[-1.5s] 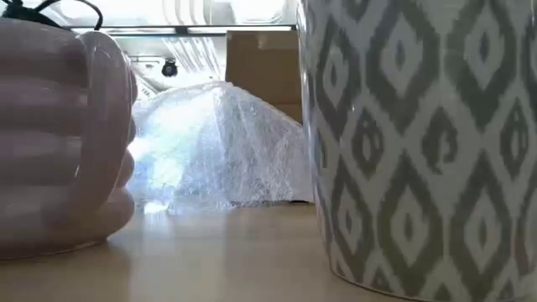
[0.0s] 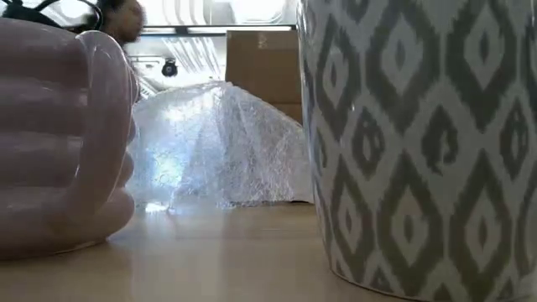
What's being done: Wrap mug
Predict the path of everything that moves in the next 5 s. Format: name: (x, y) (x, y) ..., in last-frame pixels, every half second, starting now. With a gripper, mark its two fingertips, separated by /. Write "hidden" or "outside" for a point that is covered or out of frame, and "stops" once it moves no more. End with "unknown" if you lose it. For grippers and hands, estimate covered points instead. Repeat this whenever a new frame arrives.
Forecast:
bubble wrap sheet: (214, 153) (214, 153) (214, 153) (214, 153) (214, 153) (214, 152) (214, 151) (222, 159) (223, 163) (219, 171) (216, 183)
cardboard box: (298, 116) (298, 116) (298, 116) (298, 116) (298, 116) (298, 116) (298, 116) (315, 110) (314, 109) (306, 112) (306, 112)
left gripper: (71, 113)/(46, 113) (71, 113)/(46, 113) (71, 113)/(46, 113) (117, 104)/(83, 111) (158, 98)/(119, 111) (167, 107)/(136, 121) (113, 138)/(105, 140) (66, 137)/(59, 138) (78, 149)/(68, 151) (94, 159)/(83, 161) (109, 164)/(96, 166)
right gripper: outside outside outside outside outside outside outside (344, 143)/(352, 144) (348, 145)/(357, 146) (347, 152)/(356, 154) (350, 159)/(358, 161)

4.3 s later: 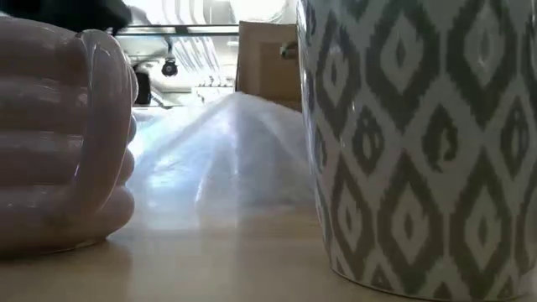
pink ribbed mug: (52, 138) (52, 138) (52, 138) (52, 138) (52, 138) (52, 138) (54, 138) (85, 141) (158, 149) (216, 156) (217, 156)
bubble wrap sheet: (222, 164) (216, 183) (215, 184) (197, 199) (185, 201) (183, 200) (183, 200) (182, 201) stops
left gripper: (101, 159)/(91, 161) (84, 159)/(71, 161) (147, 170)/(134, 172) (99, 182)/(90, 184) (142, 92)/(125, 96) (121, 80)/(93, 84) (93, 88)/(65, 92) (112, 96)/(97, 98) (166, 115)/(157, 117) (203, 127)/(197, 129) (171, 112)/(165, 112)
right gripper: (344, 147)/(352, 148) (352, 159)/(361, 161) (345, 159)/(354, 161) (357, 176)/(366, 178) (361, 174)/(371, 175) (356, 172)/(368, 174) (352, 172)/(365, 174) (352, 173)/(365, 175) (352, 176)/(365, 177) (353, 178)/(365, 180) (355, 179)/(366, 181)

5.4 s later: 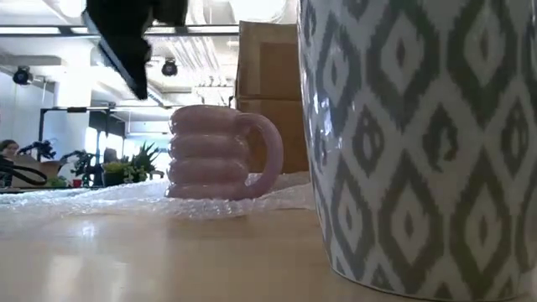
pink ribbed mug: (218, 155) (217, 157) (226, 158) (247, 153) (239, 155) stops
bubble wrap sheet: (178, 201) (178, 200) (188, 187) (201, 169) (196, 178) (196, 176) (196, 175) stops
left gripper: (145, 100)/(139, 99) (156, 136)/(151, 144) (177, 136)/(170, 145) (206, 124)/(200, 132) (216, 67)/(149, 87) (219, 84)/(164, 99) (222, 102)/(179, 110) (224, 116)/(191, 119) (221, 117)/(192, 118) (218, 119)/(193, 118) (225, 88)/(177, 92)
right gripper: (357, 180)/(367, 182) (350, 164)/(357, 165) (315, 92)/(321, 95) (254, 60)/(259, 65) (222, 105)/(230, 109) (228, 89)/(235, 94) (233, 73)/(241, 79) (237, 63)/(245, 69) (235, 74)/(243, 80) (233, 86)/(242, 91) (234, 95)/(244, 99)

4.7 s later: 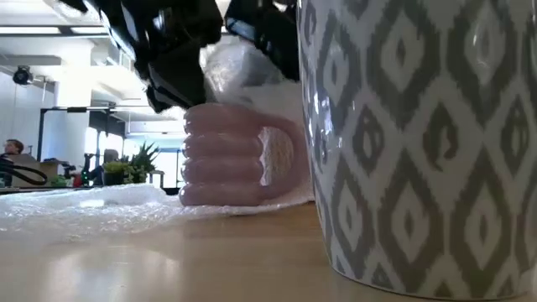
bubble wrap sheet: (194, 174) (195, 171) (195, 174) (193, 177) (192, 180) (193, 176) (194, 171) (192, 174) (189, 180) (188, 185) (188, 187)
left gripper: (216, 119)/(193, 117) (230, 67)/(166, 75) (222, 117)/(195, 117) (223, 92)/(183, 100) (224, 66)/(172, 83) (225, 95)/(174, 107) (220, 124)/(175, 128) (225, 122)/(178, 125) (225, 112)/(172, 117) (228, 87)/(166, 97) (231, 103)/(173, 109)
right gripper: (232, 91)/(242, 96) (235, 97)/(245, 101) (233, 79)/(243, 84) (230, 87)/(241, 92) (228, 96)/(238, 100) (235, 87)/(245, 92) (279, 70)/(289, 75) (257, 58)/(266, 65) (225, 82)/(234, 88) (227, 101)/(239, 106) (229, 91)/(241, 97)

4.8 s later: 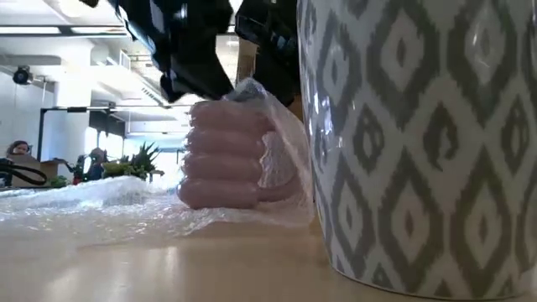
pink ribbed mug: (235, 155) (232, 155) (234, 155) (235, 155) (236, 155) (237, 156) (239, 156) (242, 156) (248, 154) stops
left gripper: (235, 96)/(172, 102) (225, 113)/(175, 120) (218, 114)/(181, 121) (211, 115)/(187, 122) (204, 116)/(194, 122) (214, 114)/(194, 120) (223, 113)/(195, 118) (228, 100)/(178, 105) (233, 99)/(196, 105) (234, 106)/(212, 111) (232, 109)/(205, 114)
right gripper: (224, 98)/(238, 104) (237, 81)/(246, 86) (237, 88)/(247, 93) (237, 94)/(248, 99) (237, 101)/(249, 106) (229, 97)/(240, 102) (221, 94)/(232, 99) (230, 98)/(242, 103) (242, 107)/(255, 112) (241, 103)/(253, 107) (235, 91)/(245, 95)

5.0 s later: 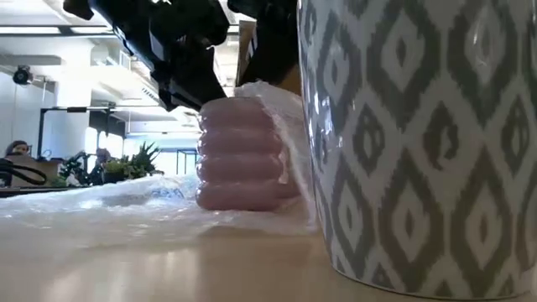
bubble wrap sheet: (191, 188) (191, 187) (191, 186) (191, 185) (191, 184) (189, 184) (189, 184) (189, 185) (189, 185) (186, 183) (175, 160)
left gripper: (232, 109)/(205, 114) (231, 108)/(204, 114) (230, 106)/(202, 113) (230, 105)/(201, 112) (228, 105)/(199, 112) (225, 103)/(197, 111) (210, 103)/(195, 108) (155, 125)/(149, 128) (66, 170)/(60, 174) (16, 205)/(7, 208) (84, 161)/(73, 164)
right gripper: (235, 91)/(245, 95) (235, 89)/(245, 93) (235, 87)/(244, 91) (235, 86)/(244, 90) (244, 98)/(255, 103) (240, 101)/(251, 105) (234, 88)/(244, 92) outside outside outside outside

